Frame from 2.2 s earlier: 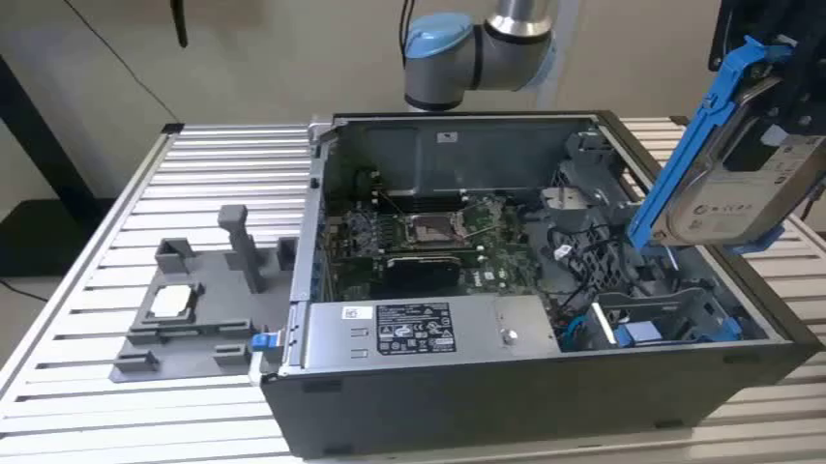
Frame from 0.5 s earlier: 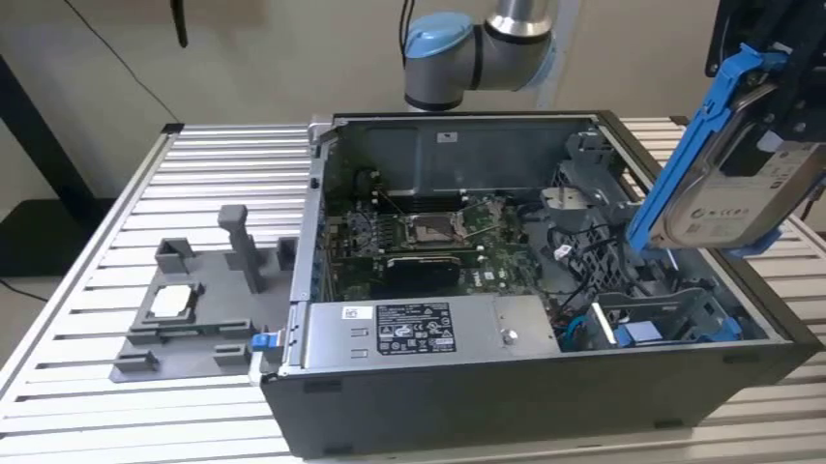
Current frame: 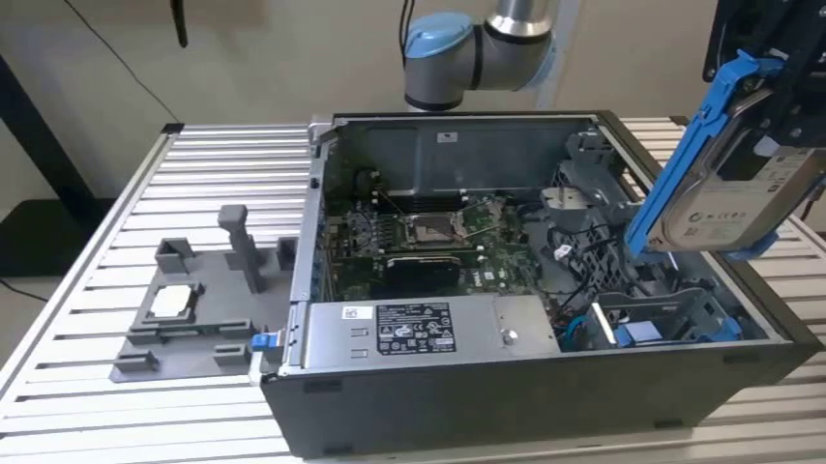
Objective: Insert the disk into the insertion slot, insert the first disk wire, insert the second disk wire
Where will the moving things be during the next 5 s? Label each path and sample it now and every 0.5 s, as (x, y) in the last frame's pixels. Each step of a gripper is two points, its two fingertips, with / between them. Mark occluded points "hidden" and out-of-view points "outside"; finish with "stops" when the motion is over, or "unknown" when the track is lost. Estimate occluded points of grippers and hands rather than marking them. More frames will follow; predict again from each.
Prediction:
hard disk in blue caddy: (745, 166) (737, 177) (732, 186) (725, 195) (718, 204) (712, 214) (706, 223) (701, 233) (694, 242) (690, 245) (687, 249)
gripper: (711, 158)/(731, 177) (706, 166)/(726, 185) (701, 175)/(720, 194) (696, 184)/(715, 204) (691, 194)/(710, 214) (688, 203)/(706, 224) (684, 212)/(702, 233) (679, 221)/(696, 241) (674, 229)/(690, 250) (669, 237)/(685, 257) (665, 243)/(681, 263)

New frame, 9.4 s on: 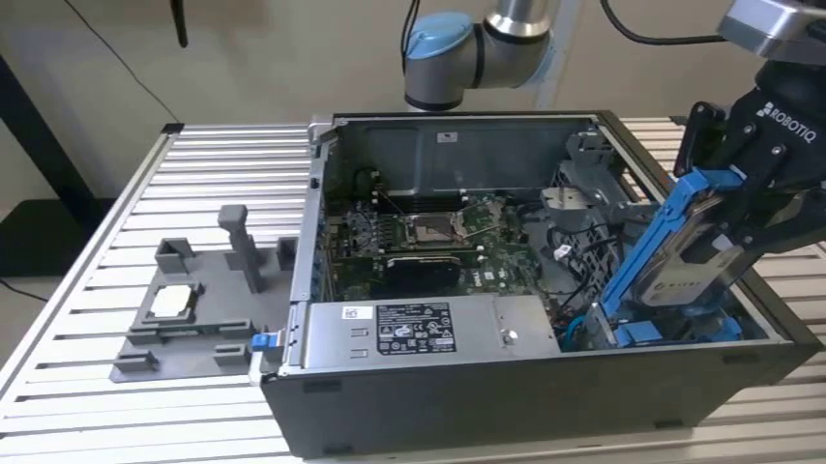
hard disk in blue caddy: (698, 247) (698, 248) (698, 248) (698, 249) (697, 246) (696, 241) (696, 240) (692, 243) (686, 247) (680, 252) (674, 257)

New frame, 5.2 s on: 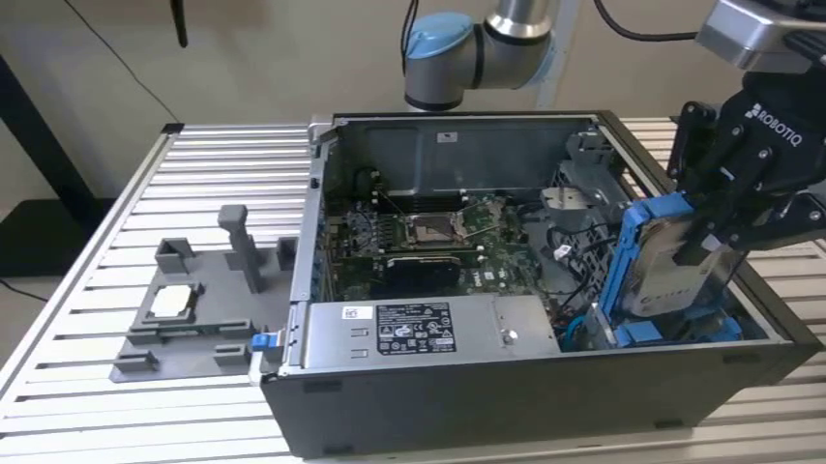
hard disk in blue caddy: (671, 259) (671, 258) (672, 256) (673, 254) (675, 253) (681, 250) (686, 248) (690, 247) (695, 245) stops
gripper: (668, 240)/(683, 261) (668, 237)/(683, 258) (667, 236)/(682, 256) (668, 229)/(684, 250) (670, 228)/(686, 248) (683, 225)/(699, 246) (679, 221)/(696, 241) (682, 216)/(698, 236) (695, 213)/(713, 233) (700, 216)/(717, 236) (700, 219)/(717, 239)

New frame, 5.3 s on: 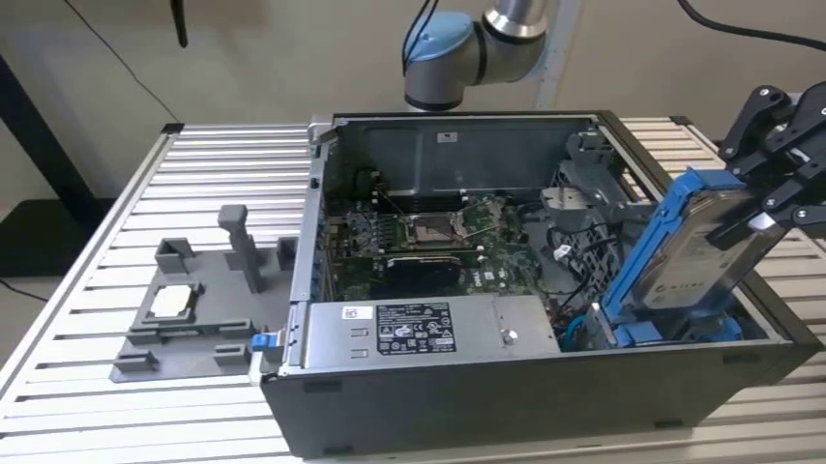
hard disk in blue caddy: (697, 246) (694, 246) (695, 246) (697, 245) (696, 250) (695, 253) (695, 254) (698, 254) (691, 270) (675, 296) (660, 322)
gripper: (697, 221)/(714, 241) (693, 223)/(709, 243) (692, 220)/(707, 241) (697, 221)/(712, 241) (697, 228)/(713, 249) (694, 239)/(709, 260) (694, 237)/(710, 258) (698, 233)/(714, 254) (697, 242)/(712, 262) (680, 249)/(694, 270) (664, 249)/(682, 276)

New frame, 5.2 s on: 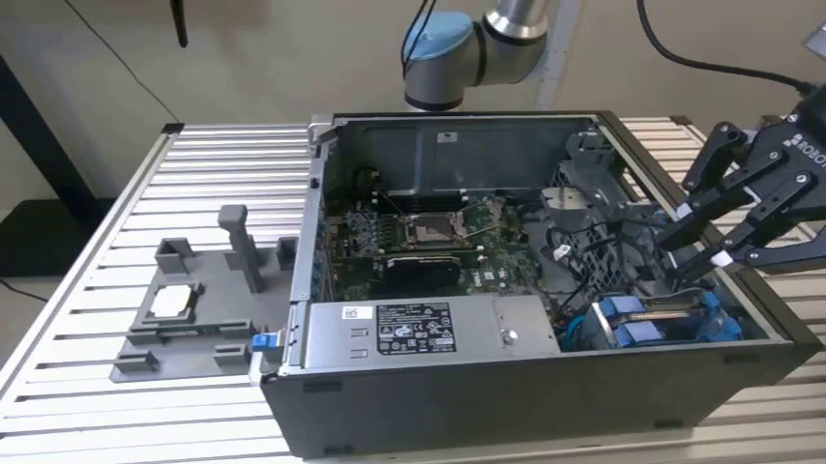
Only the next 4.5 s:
gripper: (664, 248)/(683, 275) (669, 239)/(689, 267) (675, 240)/(694, 267) (670, 231)/(687, 259) (667, 225)/(683, 253) (669, 221)/(685, 248) (677, 221)/(694, 248) stops

